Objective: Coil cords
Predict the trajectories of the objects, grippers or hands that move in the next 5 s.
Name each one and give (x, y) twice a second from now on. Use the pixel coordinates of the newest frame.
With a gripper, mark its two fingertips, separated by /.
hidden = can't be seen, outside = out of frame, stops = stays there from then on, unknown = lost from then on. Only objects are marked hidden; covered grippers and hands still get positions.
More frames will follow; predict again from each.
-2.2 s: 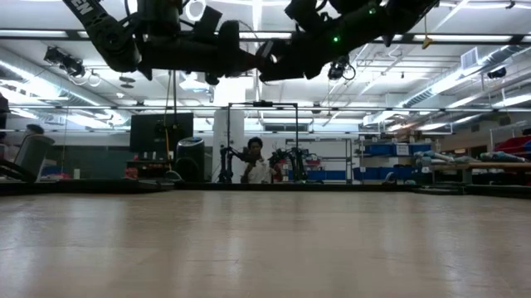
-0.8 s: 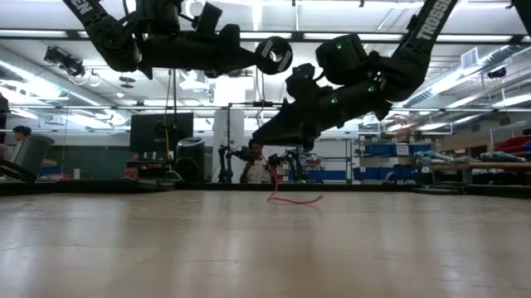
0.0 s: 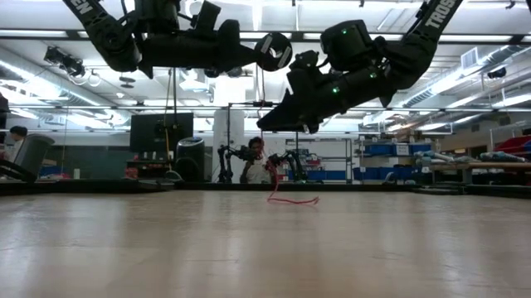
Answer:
black wire spool: (273, 51) (273, 46) (275, 55) (271, 81) (270, 85) (271, 75) (271, 66) (271, 65) (272, 59) (273, 54) (273, 51)
red cord: (266, 157) (268, 151) (294, 151) (312, 115) (294, 97) (267, 116) (284, 130) (304, 123) (284, 119) (247, 121) (248, 119)
robot's left gripper: (263, 57)/(263, 57) (262, 52)/(262, 52) (264, 59)/(264, 59) (262, 82)/(262, 82) (258, 85)/(259, 85) (260, 78)/(260, 78) (260, 70)/(260, 70) (260, 69)/(260, 69) (262, 65)/(262, 65) (263, 57)/(263, 57) (263, 55)/(263, 55)
robot's right gripper: (259, 125)/(262, 128) (258, 121)/(260, 123) (285, 133)/(285, 133) (307, 83)/(307, 83) (285, 47)/(285, 47) (248, 68)/(248, 68) (268, 105)/(268, 105) (308, 108)/(309, 106) (314, 140)/(317, 139) (291, 137)/(295, 138) (267, 150)/(269, 148)

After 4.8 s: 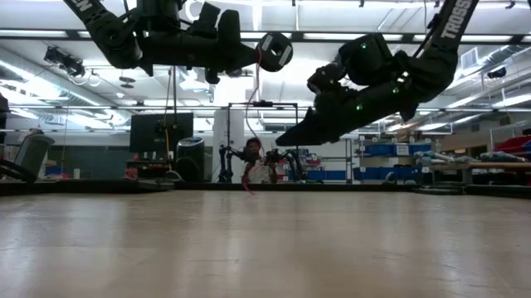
black wire spool: (274, 52) (273, 49) (273, 48) (273, 47) (276, 55) (274, 69) (272, 82) (274, 85) (272, 82) (269, 74) (272, 66)
red cord: (247, 120) (249, 117) (249, 116) (250, 117) (272, 122) (297, 100) (314, 73) (296, 57) (270, 53) (256, 57) (259, 55)
robot's left gripper: (263, 57)/(263, 56) (263, 54)/(263, 54) (263, 53)/(263, 53) (263, 52)/(263, 52) (264, 57)/(264, 57) (265, 71)/(265, 71) (261, 84)/(261, 84) (264, 89)/(264, 89) (260, 84)/(260, 84) (258, 78)/(258, 78) (261, 73)/(261, 73)
robot's right gripper: (278, 142)/(279, 143) (256, 157)/(258, 152) (260, 164)/(261, 161) (261, 165)/(262, 164) (296, 161)/(296, 161) (341, 129)/(341, 129) (341, 64)/(341, 64) (289, 36)/(289, 36) (257, 39)/(257, 39) (242, 43)/(242, 43) (247, 27)/(247, 27)

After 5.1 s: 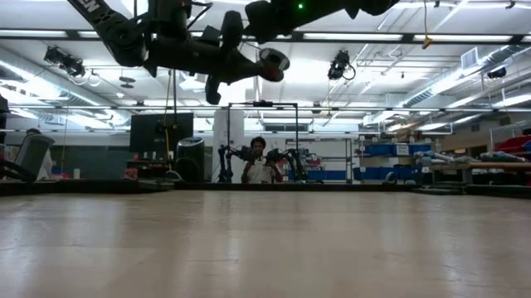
black wire spool: (272, 65) (272, 50) (271, 51) (272, 50) (272, 55) (268, 78) (263, 101) (267, 101) (275, 79) (278, 68) (280, 64)
red cord: (259, 55) (267, 57) (272, 60) (278, 66) (283, 65) (255, 81) (228, 96) (228, 110) (242, 103) (246, 94) (245, 87)
robot's left gripper: (262, 71)/(262, 71) (266, 56)/(266, 56) (263, 58)/(263, 58) (263, 57)/(263, 57) (262, 62)/(262, 62) (261, 75)/(261, 75) (254, 108)/(254, 108) (254, 114)/(254, 114) (266, 91)/(266, 91) (269, 81)/(269, 81) (272, 75)/(272, 75)
robot's right gripper: (246, 31)/(246, 31) (246, 48)/(246, 48) (266, 60)/(266, 60) (294, 74)/(294, 73) (312, 60)/(312, 60) (295, 52)/(296, 51) (310, 75)/(314, 72) (295, 107)/(296, 110) (287, 123)/(288, 127) (276, 126)/(276, 129) (276, 133)/(276, 135)

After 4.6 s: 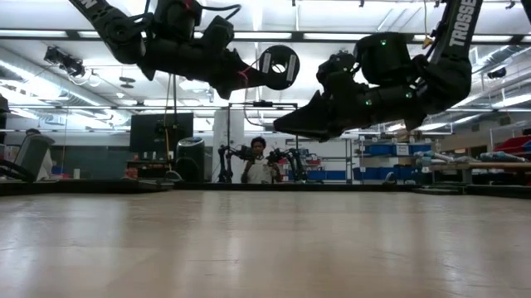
black wire spool: (279, 67) (280, 63) (282, 60) (282, 59) (282, 59) (282, 59) (282, 59) (282, 59) (282, 59) (279, 74) (273, 95)
red cord: (246, 92) (245, 86) (245, 81) (247, 81) (254, 86) (252, 86) (252, 84) (252, 83) (250, 93) (262, 112) (280, 112)
robot's left gripper: (270, 80)/(270, 80) (273, 73)/(273, 73) (273, 74)/(273, 74) (273, 73)/(273, 73) (273, 72)/(273, 72) (273, 72)/(273, 72) (273, 72)/(273, 72) (273, 72)/(273, 72) (273, 72)/(273, 72) (271, 80)/(271, 80) (258, 113)/(258, 113)
robot's right gripper: (275, 125)/(275, 128) (276, 132)/(276, 134) (268, 119)/(268, 121) (269, 125)/(269, 127) (270, 127)/(270, 128) (271, 131)/(271, 132) (269, 125)/(269, 126) (268, 120)/(269, 122) (269, 123)/(269, 124) (291, 155)/(291, 155) (334, 105)/(334, 105)

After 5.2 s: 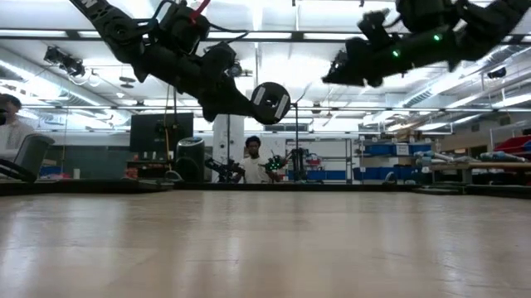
black wire spool: (270, 103) (268, 96) (266, 90) (268, 99) (272, 119) (276, 138) (280, 140) (285, 132) (289, 123) (292, 114) (295, 106)
red cord: (287, 107) (276, 96) (266, 85) (262, 97) (263, 125) (264, 153) (267, 158) (274, 148) (280, 138) (287, 130) (294, 122)
robot's left gripper: (258, 113)/(258, 113) (256, 113)/(256, 113) (257, 108)/(257, 108) (266, 81)/(266, 81) (258, 110)/(258, 110) (264, 149)/(264, 149) (266, 154)/(266, 154) (280, 134)/(280, 134) (275, 137)/(275, 137) (275, 126)/(275, 126) (281, 113)/(281, 113)
robot's right gripper: (325, 81)/(325, 81) (274, 66)/(274, 66) (255, 67)/(255, 67) (269, 95)/(269, 95) (291, 120)/(291, 119) (310, 156)/(311, 156) (312, 165)/(312, 166) (316, 160)/(315, 161) (300, 117)/(297, 124) (295, 135)/(295, 139) (304, 143)/(305, 147)

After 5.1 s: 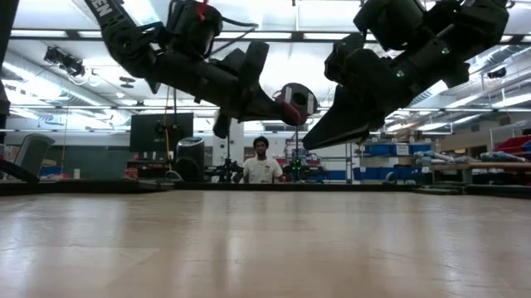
black wire spool: (295, 104) (309, 92) (315, 53) (314, 55) (314, 55) (311, 67) (308, 79) (298, 81) (286, 79) (280, 77) (279, 74)
red cord: (295, 121) (305, 109) (314, 71) (315, 66) (314, 73) (306, 87) (299, 101) (292, 100) (286, 94) (283, 90) (282, 86)
robot's left gripper: (284, 115)/(284, 115) (295, 104)/(295, 104) (302, 68)/(302, 68) (299, 68)/(299, 68) (299, 67)/(299, 67) (302, 64)/(302, 64) (293, 88)/(293, 88) (279, 99)/(279, 99) (271, 85)/(271, 85) (265, 89)/(265, 89) (264, 88)/(264, 88)
robot's right gripper: (304, 143)/(305, 147) (308, 148)/(309, 152) (307, 117)/(306, 125) (305, 98)/(303, 107) (310, 114)/(308, 122) (312, 116)/(310, 124) (312, 131)/(311, 136) (316, 153)/(316, 157) (284, 125)/(288, 130) (290, 115)/(293, 117) (287, 109)/(292, 112)

